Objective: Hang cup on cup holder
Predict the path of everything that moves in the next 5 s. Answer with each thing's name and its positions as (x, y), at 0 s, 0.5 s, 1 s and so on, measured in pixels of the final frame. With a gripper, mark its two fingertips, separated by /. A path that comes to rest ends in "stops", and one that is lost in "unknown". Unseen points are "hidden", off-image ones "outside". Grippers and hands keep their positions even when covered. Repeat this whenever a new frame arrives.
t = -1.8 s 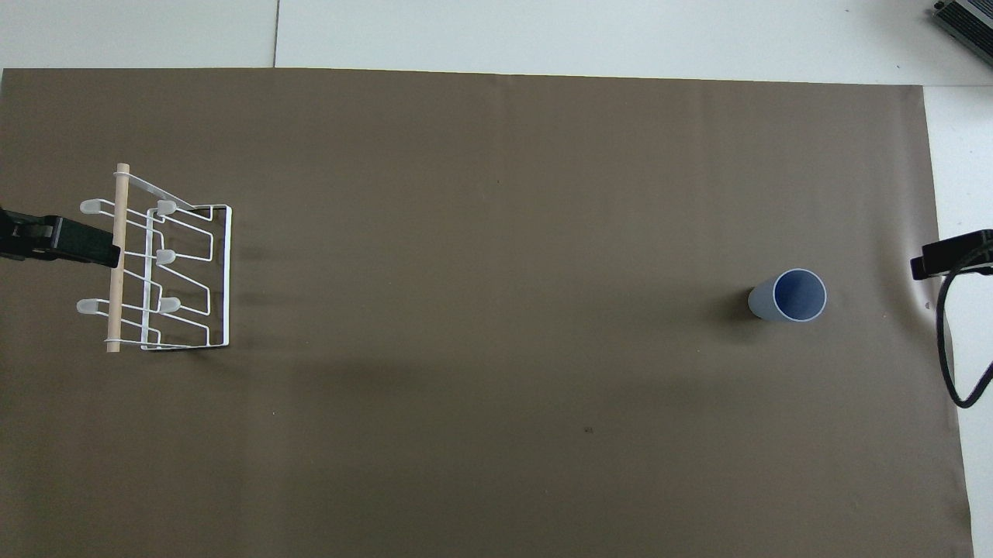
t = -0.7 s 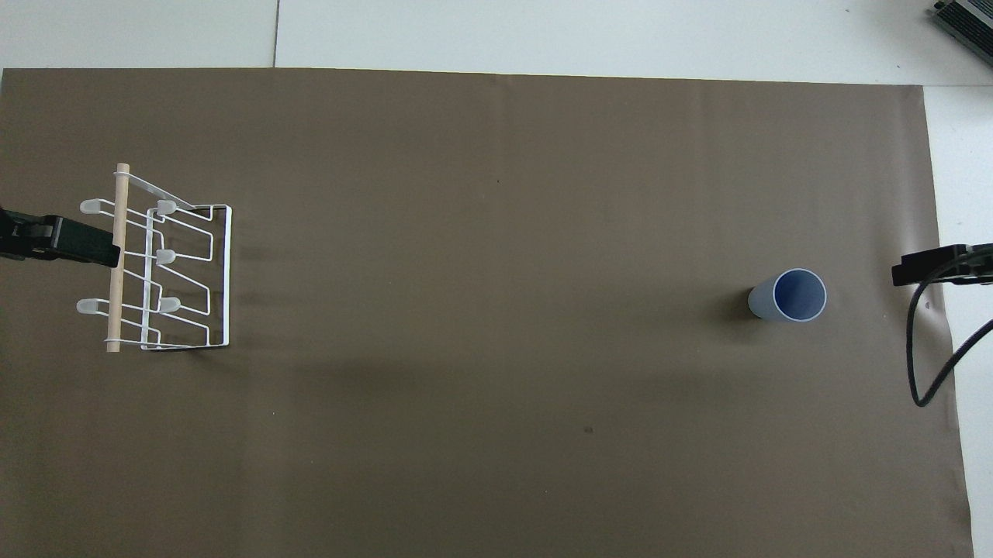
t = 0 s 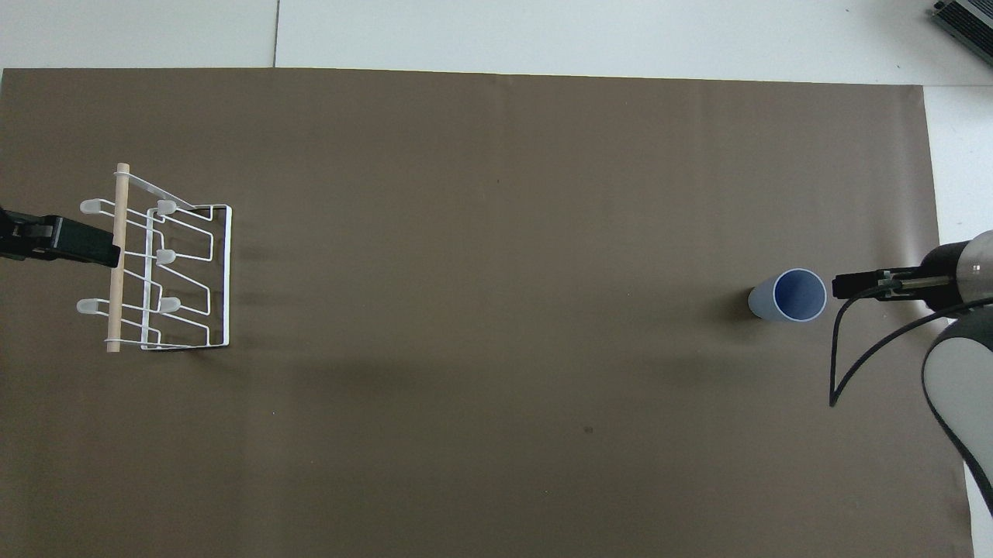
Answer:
light blue cup: (788, 296) (788, 296) (788, 296) (788, 296) (788, 296) (788, 296) (787, 303) (787, 305) (782, 296) (791, 272) (805, 260)
robot's left gripper: (109, 257)/(22, 251) (109, 257)/(22, 251) (109, 257)/(22, 251) (109, 257)/(22, 251) (109, 257)/(22, 251) (109, 257)/(22, 251) (109, 257)/(22, 251) (109, 257)/(22, 251) (104, 260)/(16, 255) (101, 256)/(15, 262) (155, 236)/(86, 277)
robot's right gripper: (908, 285)/(838, 287) (872, 281)/(807, 284) (829, 283)/(769, 288) (808, 295)/(750, 301) (800, 305)/(743, 311) (792, 309)/(744, 315) (770, 313)/(760, 314) (769, 312)/(766, 313) (760, 300)/(757, 300) (778, 274)/(774, 274) (791, 264)/(787, 265)

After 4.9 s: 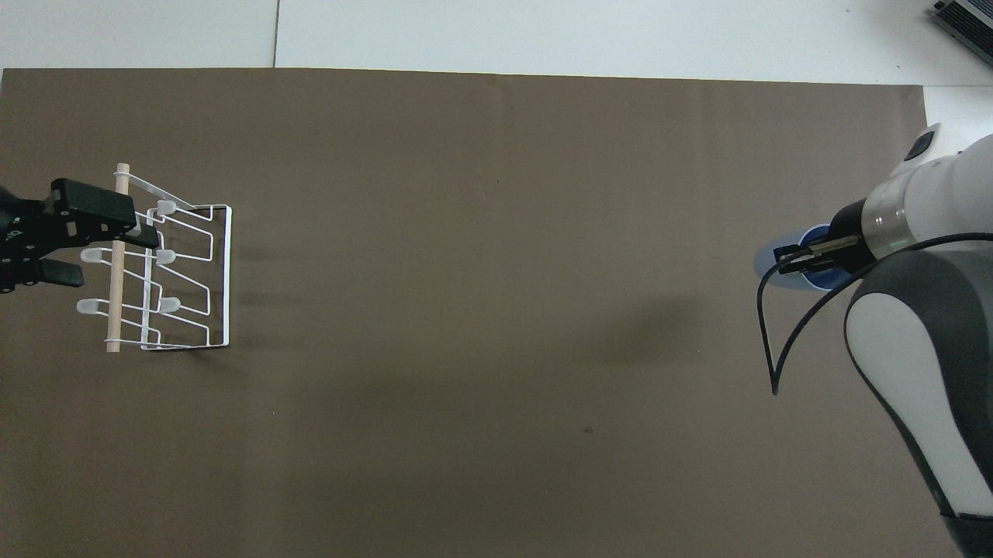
light blue cup: (805, 259) (801, 267) (718, 268) (634, 270) (548, 267) (482, 269) (440, 273) (426, 276) (420, 277) (419, 277) (405, 270)
robot's left gripper: (149, 241)/(77, 275) (177, 217)/(130, 289) (209, 211)/(184, 300) (272, 223)/(266, 314) (358, 241)/(355, 332) (414, 240)/(420, 331) (412, 231)/(423, 319) (417, 229)/(427, 316) (412, 235)/(420, 306) (412, 236)/(419, 306) (400, 232)/(409, 301)
robot's right gripper: (786, 264)/(782, 265) (778, 272)/(774, 273) (708, 275)/(705, 275) (632, 272)/(630, 272) (553, 268)/(550, 268) (470, 268)/(466, 268) (437, 270)/(433, 269) (416, 272)/(412, 272) (415, 274)/(411, 274) (415, 274)/(411, 274) (432, 275)/(401, 267)

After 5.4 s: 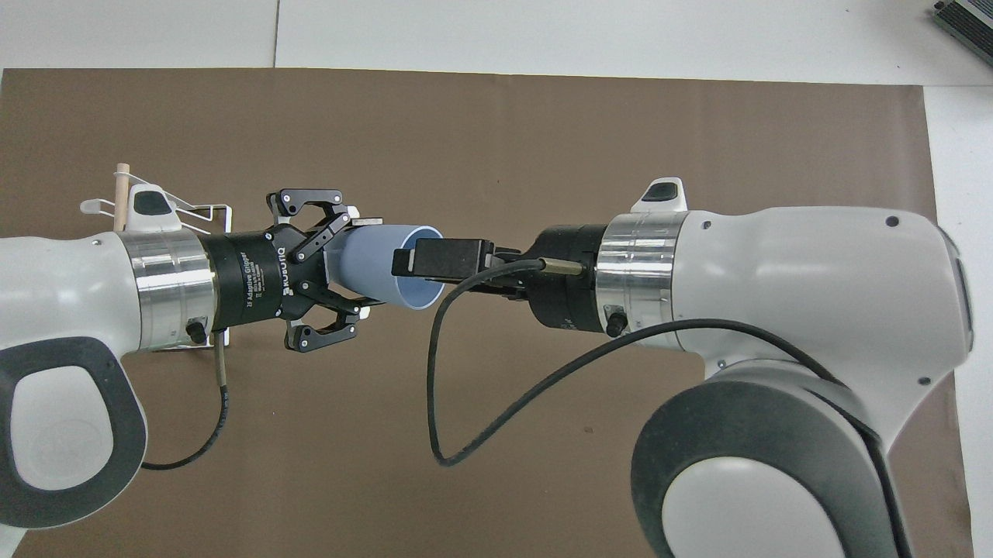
light blue cup: (386, 265) (303, 259) (250, 255) (215, 233) (159, 176) (148, 166) (152, 173) (151, 175) (159, 193) (164, 201) (180, 214)
robot's left gripper: (374, 223)/(382, 291) (293, 217)/(294, 280) (232, 206)/(208, 265) (228, 198)/(181, 246) (149, 120)/(95, 161) (135, 116)/(82, 149) (151, 136)/(102, 166) (148, 137)/(97, 164) (159, 154)/(109, 180) (161, 164)/(111, 189) (165, 164)/(103, 196)
robot's right gripper: (466, 279)/(400, 263) (489, 268)/(423, 256) (527, 239)/(463, 238) (601, 215)/(535, 234) (706, 224)/(636, 249) (855, 231)/(775, 249) (930, 253)/(844, 267) (929, 269)/(847, 278) (925, 282)/(845, 288) (919, 286)/(846, 276) (929, 256)/(855, 245)

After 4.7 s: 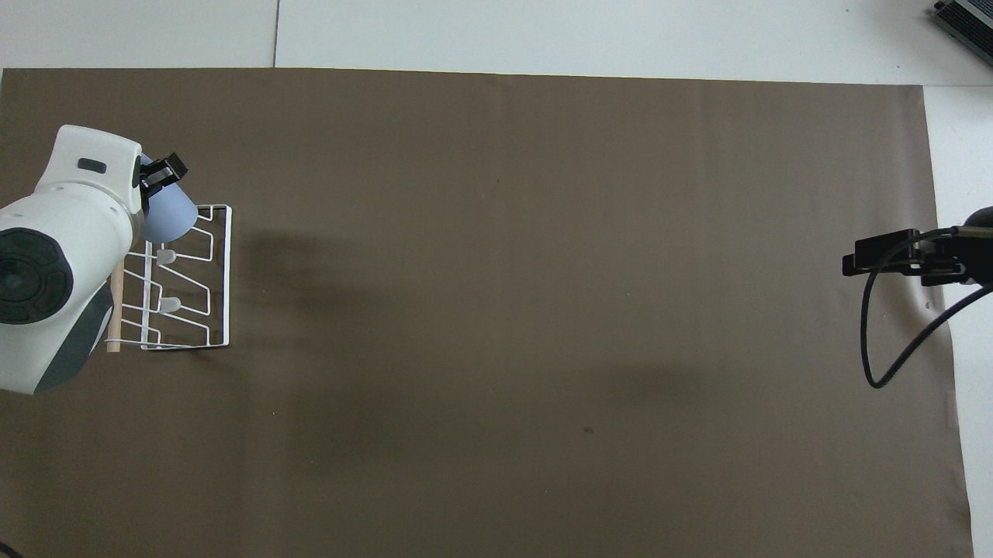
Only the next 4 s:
light blue cup: (164, 203) (192, 222) stops
robot's left gripper: (162, 166)/(113, 191) (164, 162)/(102, 195) (156, 147)/(90, 181) (153, 143)/(78, 178) (149, 215)/(60, 226) (118, 247)/(26, 241) (129, 264)/(39, 251) stops
robot's right gripper: (921, 277)/(847, 268) (935, 255)/(859, 245) (953, 255)/(873, 246) (976, 262)/(892, 253) (974, 265)/(890, 256) stops

